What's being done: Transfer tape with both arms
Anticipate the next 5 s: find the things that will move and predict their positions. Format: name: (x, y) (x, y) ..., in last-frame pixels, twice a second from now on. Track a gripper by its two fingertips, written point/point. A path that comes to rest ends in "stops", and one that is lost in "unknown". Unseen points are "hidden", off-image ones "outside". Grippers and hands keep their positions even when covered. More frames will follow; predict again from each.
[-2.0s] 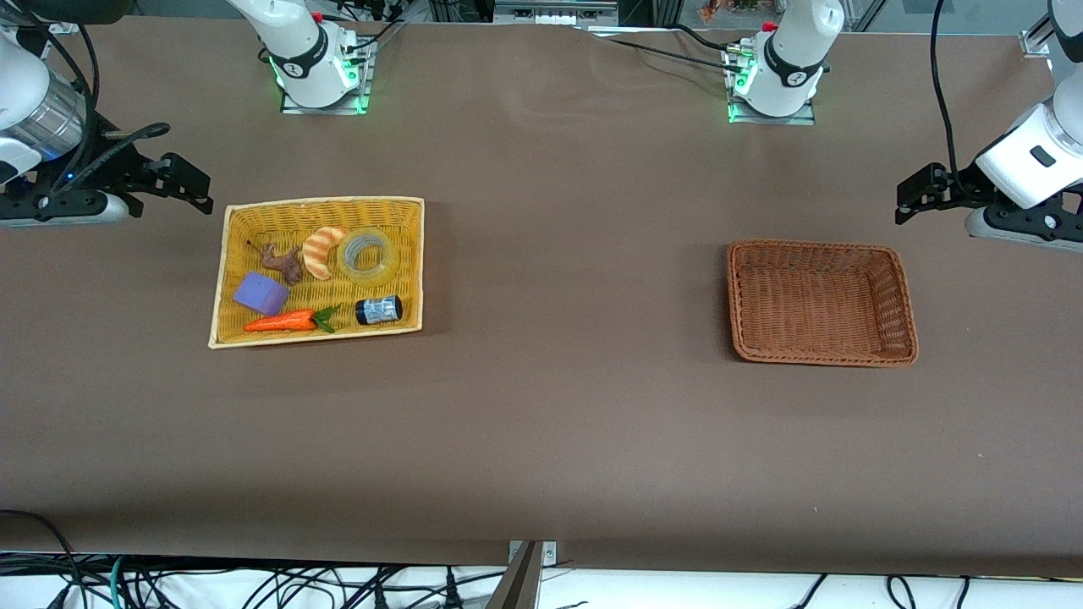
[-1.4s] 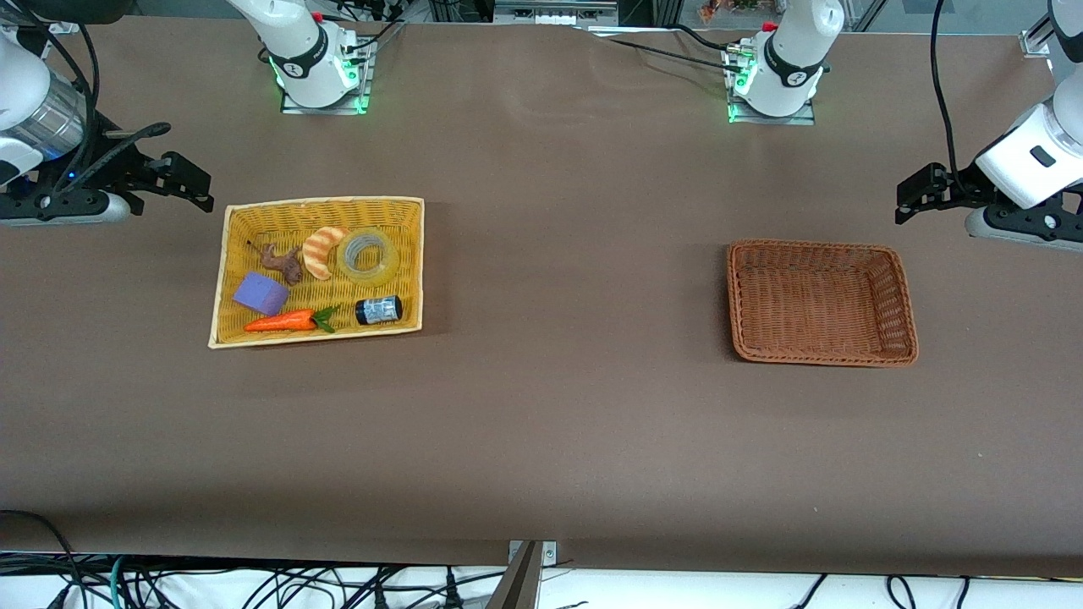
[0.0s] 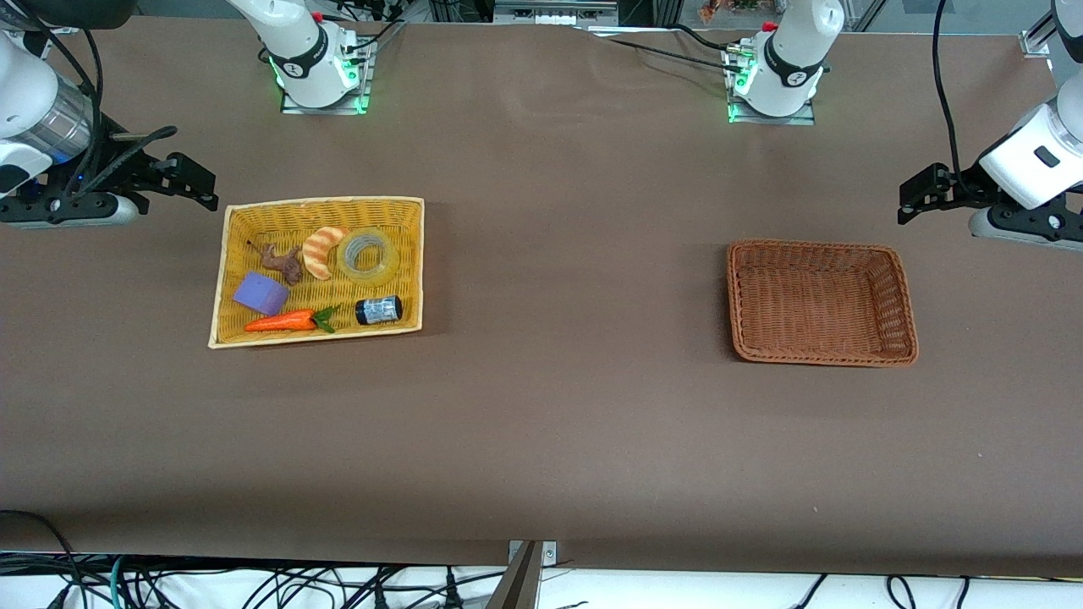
yellow tape roll: (366, 255) (366, 255) (366, 255) (366, 255) (366, 255) (366, 256) (371, 258) (417, 255) (524, 272) (593, 289) (600, 294)
robot's right gripper: (151, 208)/(214, 205) (169, 212)/(231, 207) (250, 253)/(303, 248) (295, 252)/(339, 248) (313, 253)/(354, 248) (333, 258)/(349, 256) (332, 261)/(342, 259) (351, 259)/(363, 257) (494, 268)/(505, 269) (570, 281)/(580, 284) (547, 295)/(579, 307)

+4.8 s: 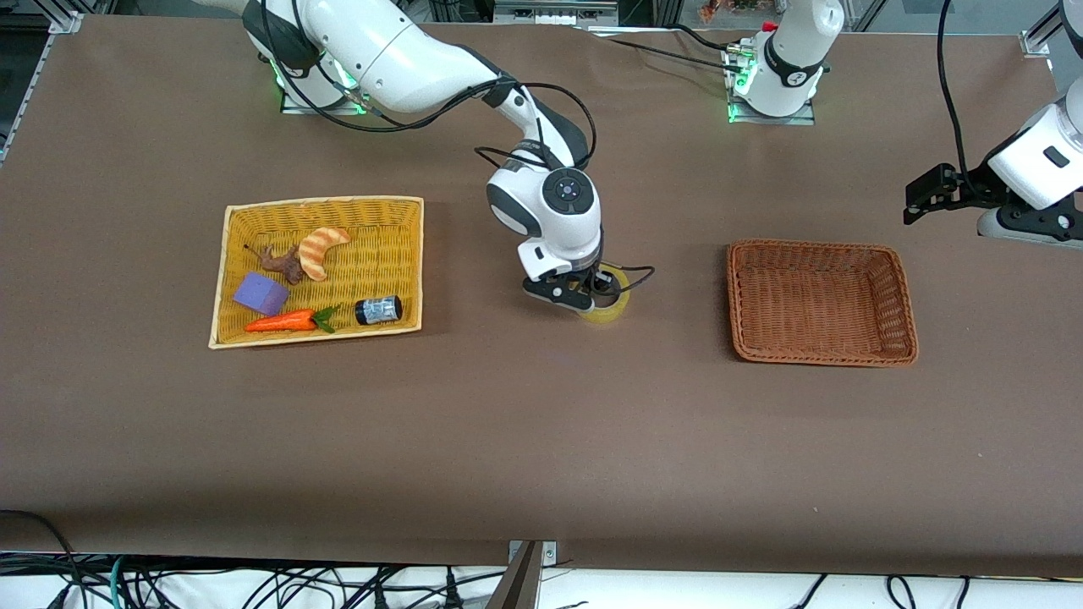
yellow tape roll: (602, 293) (596, 296) (596, 296) (596, 296) (596, 296) (655, 297) (727, 297) (788, 298) (800, 299) (811, 299) (811, 299)
robot's left gripper: (908, 218)/(973, 229) (863, 205)/(925, 222) (690, 258)/(740, 276) (591, 270)/(635, 284) (598, 292)/(639, 307) (607, 301)/(622, 306) (667, 307)/(678, 310) (837, 308)/(848, 313) (826, 308)/(837, 315) (821, 300)/(860, 325) (867, 261)/(931, 288)
robot's right gripper: (566, 286)/(586, 293) (479, 306)/(527, 320) (304, 272)/(363, 277) (150, 219)/(214, 217) (139, 219)/(203, 223) (137, 219)/(201, 224) (137, 221)/(201, 223) (147, 218)/(210, 215) stops

